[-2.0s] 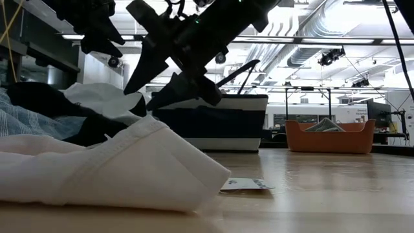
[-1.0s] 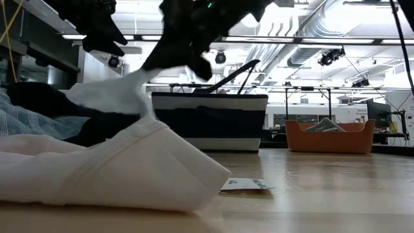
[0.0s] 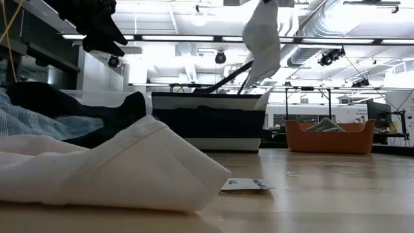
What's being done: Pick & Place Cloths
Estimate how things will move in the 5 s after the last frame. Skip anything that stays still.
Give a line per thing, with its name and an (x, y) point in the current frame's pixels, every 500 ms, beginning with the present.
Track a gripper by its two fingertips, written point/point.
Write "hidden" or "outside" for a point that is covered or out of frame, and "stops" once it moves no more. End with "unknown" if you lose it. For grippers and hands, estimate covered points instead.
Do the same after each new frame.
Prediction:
white socks: (262, 47) (304, 70) (311, 78) (324, 97) (326, 102) (319, 101) (308, 99) (318, 108) (323, 119) (323, 125) (323, 125)
robot's left gripper: (123, 55)/(126, 45) (123, 55)/(126, 45) (123, 55)/(126, 45) (123, 55)/(126, 45) (123, 56)/(125, 45) (123, 56)/(125, 46) (123, 56)/(125, 46) (122, 65)/(124, 56) stops
robot's right gripper: (264, 2)/(264, 2) (301, 29)/(301, 29) (311, 35)/(311, 35) (323, 60)/(323, 60) (336, 71)/(336, 71) (307, 68)/(307, 68) (310, 64)/(310, 64) (331, 77)/(331, 77) (330, 111)/(330, 111) (332, 127)/(332, 127) (316, 121)/(327, 122)

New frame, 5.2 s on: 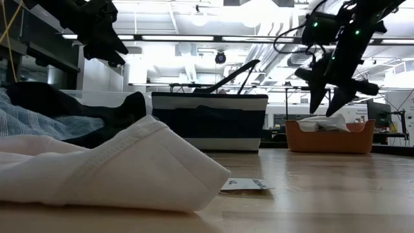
robot's left gripper: (124, 63)/(127, 54) (124, 64)/(127, 54) (124, 63)/(127, 54) (124, 63)/(127, 54) (123, 64)/(126, 54) (113, 67)/(108, 54) (100, 62)/(85, 46) (81, 94)/(80, 84) (62, 106)/(67, 98) (55, 107)/(58, 98) (56, 112)/(56, 111)
robot's right gripper: (313, 114)/(327, 116) (322, 107)/(324, 107) (325, 127)/(325, 127) (324, 136)/(324, 136) (317, 116)/(321, 116) (304, 108)/(316, 110) (299, 98)/(310, 99) stops

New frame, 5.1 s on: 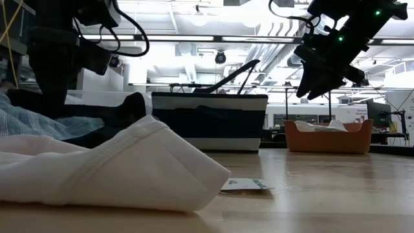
black socks: (80, 113) (103, 104) (133, 92) (163, 80) (193, 68) (194, 67) (195, 67) (191, 67) (191, 65) (195, 63) (223, 65)
robot's left gripper: (56, 112)/(56, 111) (95, 84)/(95, 84) (149, 40)/(149, 40) outside outside outside outside outside outside outside outside
robot's right gripper: (298, 96)/(308, 99) (292, 92)/(302, 95) (265, 53)/(271, 59) (243, 41)/(245, 38) (226, 20)/(230, 10) (218, 14)/(221, 2) (214, 19)/(217, 5) (211, 18)/(214, 3) (198, 22)/(199, 9) (206, 12)/(206, 12) (235, 13)/(235, 13)

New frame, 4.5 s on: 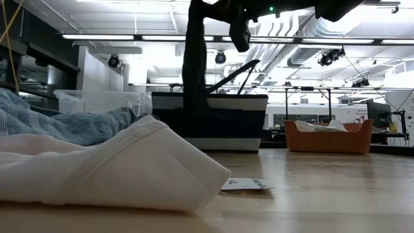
black socks: (195, 63) (223, 65) (269, 52) (283, 58) (276, 78) (296, 80) (321, 88) (327, 111) (324, 122) stops
robot's left gripper: outside outside outside outside outside outside outside outside (161, 1)/outside stops
robot's right gripper: (206, 12)/(206, 12) (235, 13)/(235, 13) (281, 4)/(281, 4) (302, 15)/(302, 15) (289, 40)/(289, 40) (305, 50)/(305, 50) (315, 49)/(315, 49) (321, 89)/(321, 89) (325, 121)/(325, 121) (335, 139)/(335, 139) (325, 128)/(331, 126)

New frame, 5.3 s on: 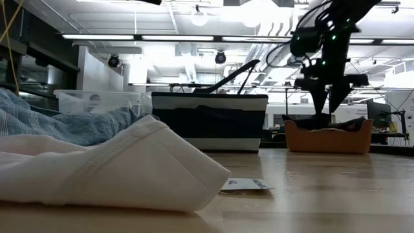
blue striped garment: (59, 126) (59, 126) (59, 126) (60, 127) (61, 127) (63, 130) (70, 122) (105, 85) (141, 46) (169, 24) (201, 25)
pale pink garment: (110, 170) (110, 170) (110, 170) (110, 170) (110, 170) (109, 170) (108, 170) (80, 171) (74, 171) stops
white paper tag: (243, 184) (243, 184) (243, 184) (243, 184) (243, 184) (243, 184) (243, 184) (235, 196) (234, 199) stops
robot's left gripper: (160, 4)/outside (141, 24)/(137, 14) (93, 79)/(88, 72) (96, 106)/(92, 100) (87, 130)/(82, 127) (79, 149)/(77, 149) (91, 128)/(91, 127) (128, 43)/(127, 42) outside outside outside
robot's right gripper: (320, 114)/(332, 112) (319, 98)/(331, 98) (311, 91)/(323, 93) (309, 88)/(321, 90) (307, 85)/(318, 88) (305, 84)/(316, 87) (304, 82)/(314, 85) (301, 79)/(311, 83) stops

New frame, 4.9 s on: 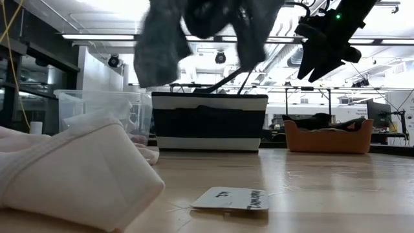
blue striped garment: (199, 23) (206, 34) (207, 36) (201, 54) (195, 72) (194, 85) (196, 94) (199, 101) (201, 100) (201, 100) (204, 102)
robot's left gripper: outside outside outside outside (195, 38)/(195, 37) (205, 68)/(206, 68) (213, 104)/(214, 104) (212, 102)/(217, 100) (194, 63)/(198, 57) (162, 71)/(162, 71) (183, 90)/(183, 90)

